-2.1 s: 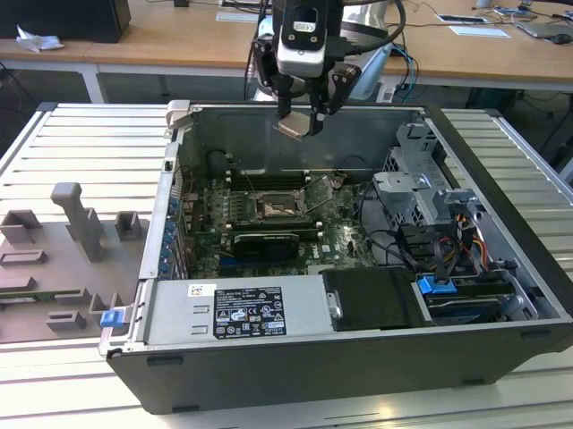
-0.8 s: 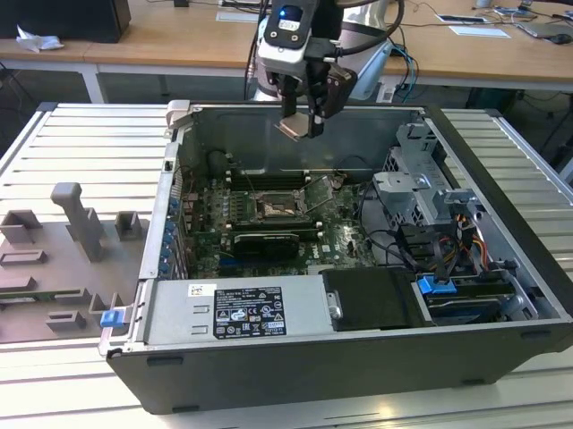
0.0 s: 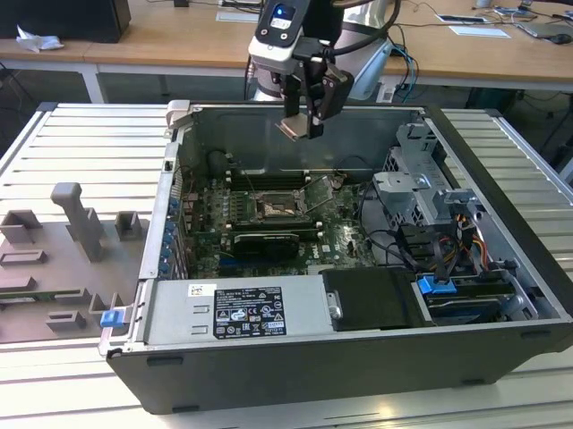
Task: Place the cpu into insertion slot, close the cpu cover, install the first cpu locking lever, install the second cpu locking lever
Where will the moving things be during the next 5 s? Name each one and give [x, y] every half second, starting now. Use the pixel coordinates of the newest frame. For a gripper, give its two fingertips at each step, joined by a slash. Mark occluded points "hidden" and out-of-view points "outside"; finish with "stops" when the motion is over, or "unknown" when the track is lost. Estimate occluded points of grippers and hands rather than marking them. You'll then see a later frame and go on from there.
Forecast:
gripper: [313, 140]/[293, 123] [312, 141]/[294, 123] [312, 141]/[295, 124] [312, 142]/[297, 124] [311, 142]/[298, 124] [311, 143]/[298, 124] [311, 143]/[299, 124] [310, 143]/[300, 124] [310, 145]/[300, 125] [309, 148]/[300, 129] [309, 152]/[299, 132]

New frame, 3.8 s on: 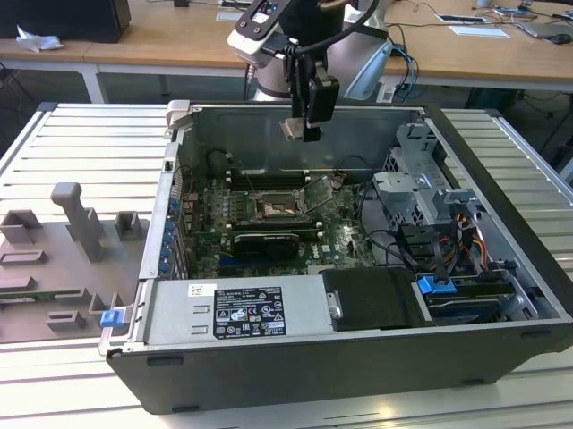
silver CPU chip: [298, 128] [298, 131] [297, 134] [297, 137] [297, 140] [296, 142] stops
gripper: [310, 144]/[300, 125] [310, 147]/[300, 128] [309, 150]/[300, 131] [309, 154]/[299, 135] [308, 156]/[299, 137] [308, 157]/[299, 138] stops

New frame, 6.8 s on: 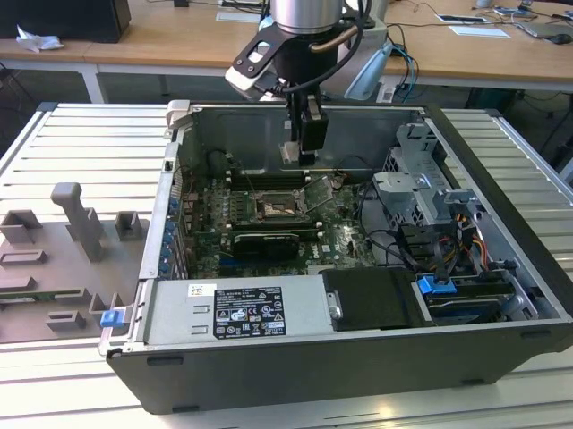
silver CPU chip: [296, 153] [296, 154] [296, 155] [296, 156] [296, 157] [296, 159] [296, 160] [296, 161] stops
gripper: [306, 168]/[300, 148] [306, 169]/[300, 149] [306, 169]/[300, 150] [305, 171]/[300, 151] [305, 172]/[300, 153] [305, 174]/[300, 154] [305, 175]/[300, 155] [305, 176]/[300, 156] stops

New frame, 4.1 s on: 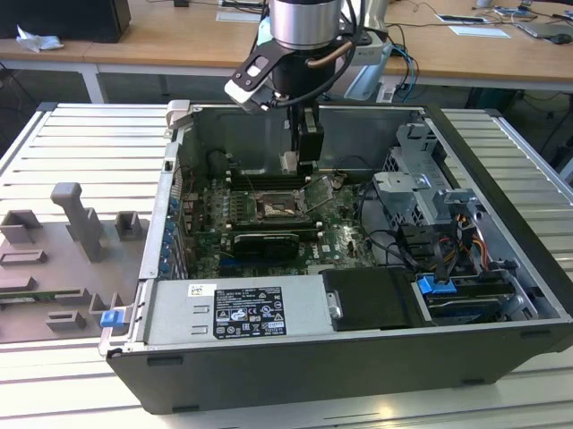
silver CPU chip: [296, 163] [296, 164] [296, 165] [296, 166] [296, 168] [295, 169] [295, 171] [295, 173] [294, 176] stops
gripper: [305, 178]/[300, 158] [304, 179]/[299, 159] [304, 180]/[299, 161] [304, 181]/[299, 162] [304, 183]/[299, 163] [304, 184]/[299, 165] [303, 186]/[299, 166] [303, 188]/[299, 169] [302, 191]/[298, 171] stops

